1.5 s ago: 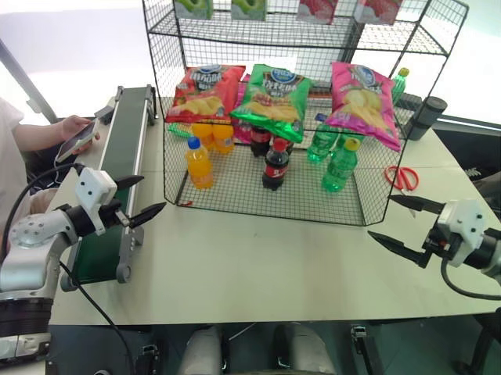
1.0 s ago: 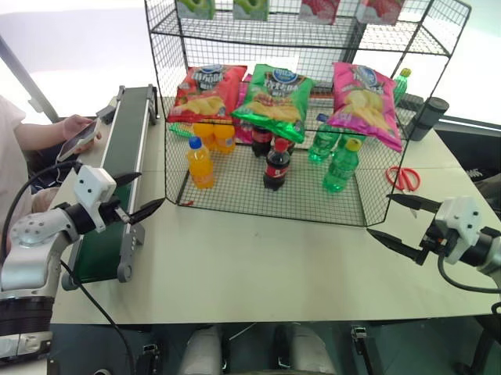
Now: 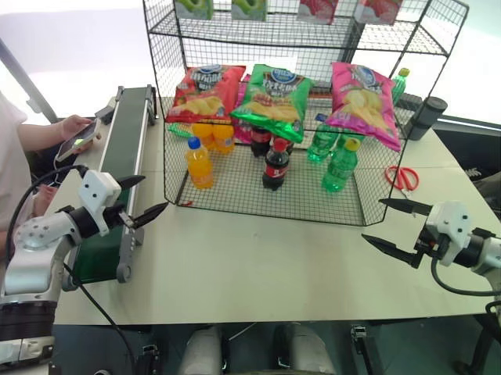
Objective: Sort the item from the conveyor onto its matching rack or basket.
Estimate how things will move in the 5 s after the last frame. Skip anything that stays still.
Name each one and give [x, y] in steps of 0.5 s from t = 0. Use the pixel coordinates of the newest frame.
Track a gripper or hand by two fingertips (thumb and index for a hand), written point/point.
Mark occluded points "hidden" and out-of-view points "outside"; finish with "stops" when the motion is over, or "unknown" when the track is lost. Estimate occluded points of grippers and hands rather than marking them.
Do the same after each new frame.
pink chip bag: [362, 104] [362, 104] [362, 104] [366, 106] [341, 111] [109, 85] [119, 87] [130, 80] [128, 108] [126, 124] [121, 145]
left gripper: [146, 177]/[169, 202] [150, 177]/[172, 203] [153, 178]/[175, 204] [157, 176]/[178, 202] [159, 175]/[181, 202] [160, 176]/[182, 202] [161, 179]/[182, 205] [160, 184]/[182, 209] [159, 181]/[182, 207] [135, 191]/[162, 216] [78, 207]/[115, 234]
right gripper: [378, 200]/[361, 234] [376, 201]/[359, 235] [374, 201]/[357, 236] [372, 199]/[356, 233] [369, 202]/[353, 236] [367, 201]/[352, 235] [365, 201]/[350, 236] [362, 201]/[348, 236] [360, 201]/[346, 236] [304, 193]/[298, 233] [281, 200]/[279, 237]
hand on the right: [52, 188]/[59, 190] [185, 137]/[196, 129] [318, 86]/[334, 69] [352, 86]/[367, 72] [341, 83]/[352, 77] [73, 56]/[114, 39] [85, 79]/[104, 71] [137, 87]/[149, 91] [139, 103]/[156, 96] [53, 194]/[55, 204] [47, 202]/[45, 214]

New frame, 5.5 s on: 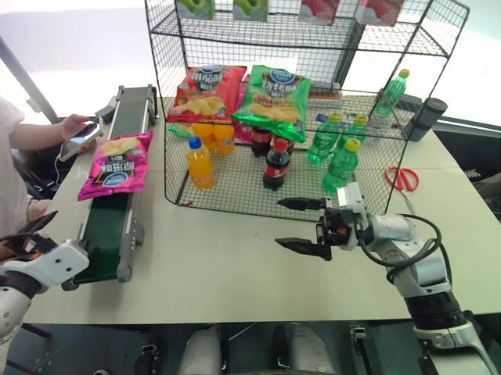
pink chip bag: [117, 166] [115, 179] [112, 192] [100, 187] [98, 181] [205, 201] [241, 204] [255, 203] [337, 147] [368, 102] [363, 82]
left gripper: [58, 210]/[85, 241] [74, 211]/[91, 229] [89, 212]/[98, 217] [88, 203]/[92, 204] [96, 198]/[99, 202] [187, 217]/[189, 221] [214, 222]/[217, 225] [220, 226]/[224, 229] [204, 199]/[215, 222] [220, 170]/[237, 196] [233, 160]/[255, 186]
right gripper: [277, 202]/[275, 240] [277, 205]/[274, 243] [276, 207]/[274, 246] [278, 207]/[275, 247] [282, 210]/[280, 246] [287, 219]/[289, 247] [285, 221]/[286, 237] [276, 230]/[276, 234] [347, 178]/[348, 183] [405, 102]/[407, 97] [393, 88]/[395, 84]
hand on the left: [92, 119]/[103, 134] [90, 119]/[102, 134] [88, 120]/[101, 134] [87, 122]/[98, 134] [81, 123]/[90, 136] [83, 125]/[97, 135] stops

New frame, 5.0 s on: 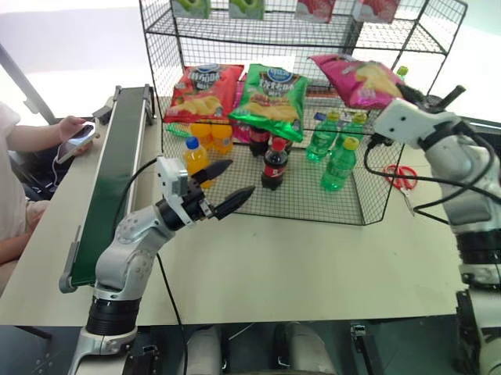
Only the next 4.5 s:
pink chip bag: [363, 82] [359, 91] [355, 91] [356, 93] [357, 95] [359, 94] [362, 95] [364, 96] stops
left gripper: [233, 160]/[255, 186] [236, 168]/[260, 195] [237, 173]/[261, 200] [237, 173]/[260, 200] [236, 172]/[260, 200] [237, 172]/[261, 199] [237, 167]/[261, 193] [227, 163]/[255, 178] [213, 170]/[242, 182] [195, 177]/[223, 195]
right gripper: [393, 88]/[395, 84] [380, 97]/[384, 91] [369, 102]/[374, 97] [368, 112]/[373, 106] [367, 122]/[373, 116] [362, 127]/[373, 117] [364, 112]/[340, 146] [346, 132]/[318, 175] [340, 151]/[316, 191] [348, 180]/[326, 218]

